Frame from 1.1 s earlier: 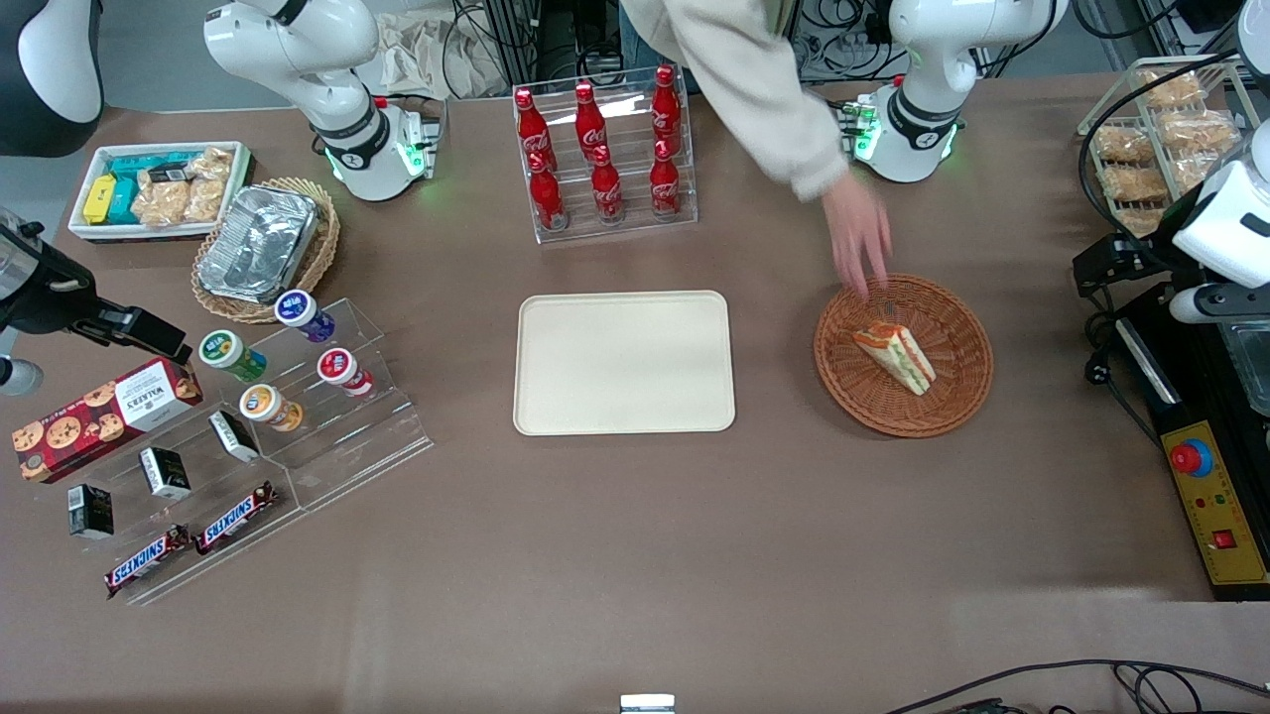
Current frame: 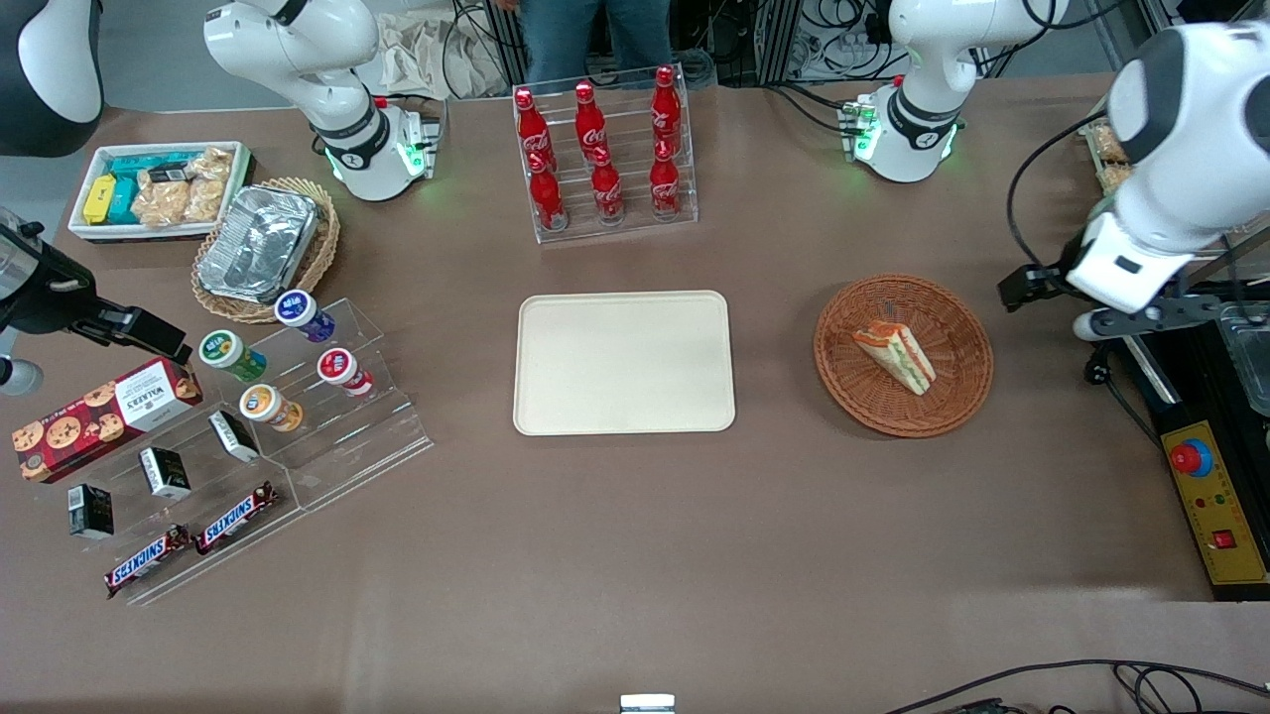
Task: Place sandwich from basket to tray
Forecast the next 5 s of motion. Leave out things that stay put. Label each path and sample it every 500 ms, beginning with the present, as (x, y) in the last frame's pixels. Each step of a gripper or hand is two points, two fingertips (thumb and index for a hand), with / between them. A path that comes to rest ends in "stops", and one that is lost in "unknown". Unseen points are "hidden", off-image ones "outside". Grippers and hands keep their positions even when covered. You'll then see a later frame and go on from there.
wrapped triangular sandwich: (897, 355) (897, 355) (897, 355) (897, 355) (897, 355) (901, 359) (943, 348) (909, 337) (876, 326) (840, 317) (779, 343)
person's hand: outside (428, 26)/(422, 37) (422, 41)/(418, 55) (504, 35)/(499, 49) (581, 28)/(575, 44) (523, 24)/(517, 42) (424, 28)/(422, 44) (448, 31)/(444, 46) (472, 33)/(466, 49) (493, 36)/(485, 52) (478, 36)/(475, 52)
gripper: (1010, 306)/(1079, 295) (952, 325)/(1004, 303) (907, 356)/(943, 320) (881, 369)/(914, 332) (879, 366)/(906, 335) (893, 360)/(903, 349) (950, 340)/(958, 333) (1003, 318)/(1013, 312) (957, 317)/(968, 312) (823, 292)/(834, 289) (721, 312)/(731, 310)

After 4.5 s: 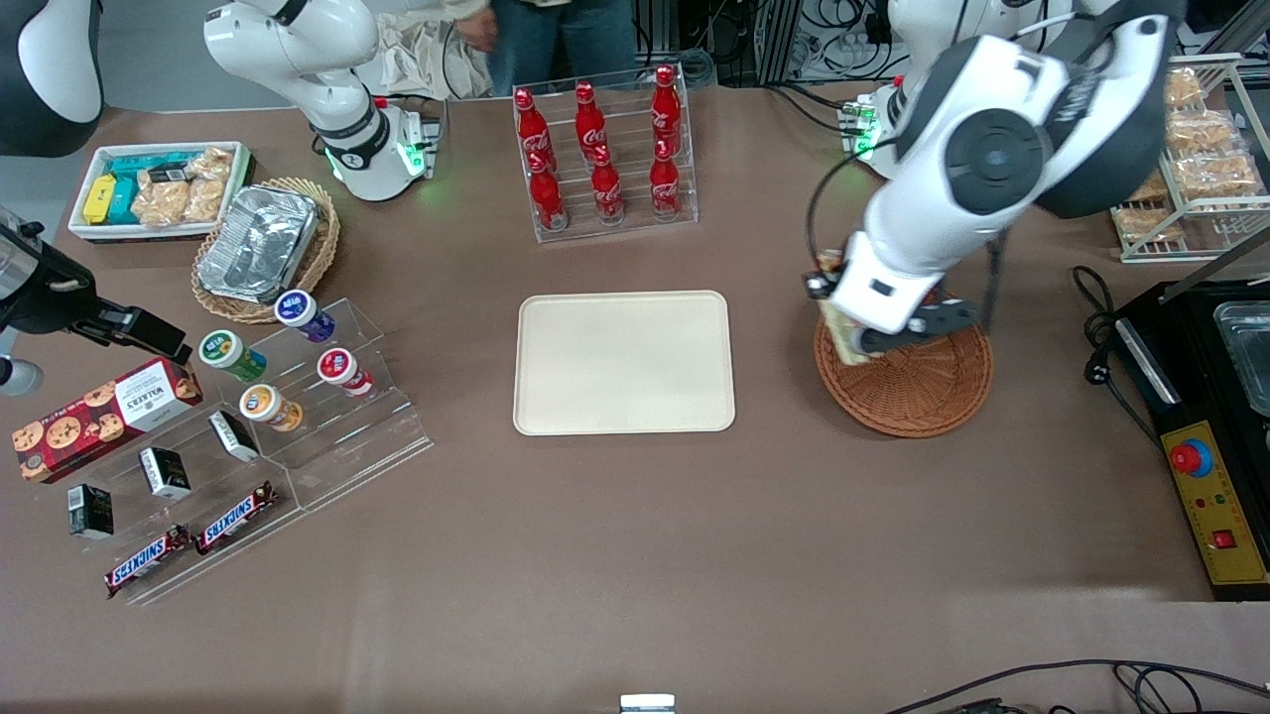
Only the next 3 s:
wrapped triangular sandwich: (845, 315) (784, 341) (722, 366) (696, 377) stops
person's hand: (494, 36)/(486, 52) (479, 36)/(475, 52) (464, 36)/(465, 52) (432, 37)/(431, 53) (406, 45)/(404, 60) (454, 70)/(448, 84) (577, 38)/(571, 54)
gripper: (832, 294)/(843, 291) (728, 308)/(738, 306) (687, 351)/(696, 349) (682, 364)/(690, 363) (687, 361)/(713, 358) (753, 364)/(810, 351) (874, 360)/(938, 341)

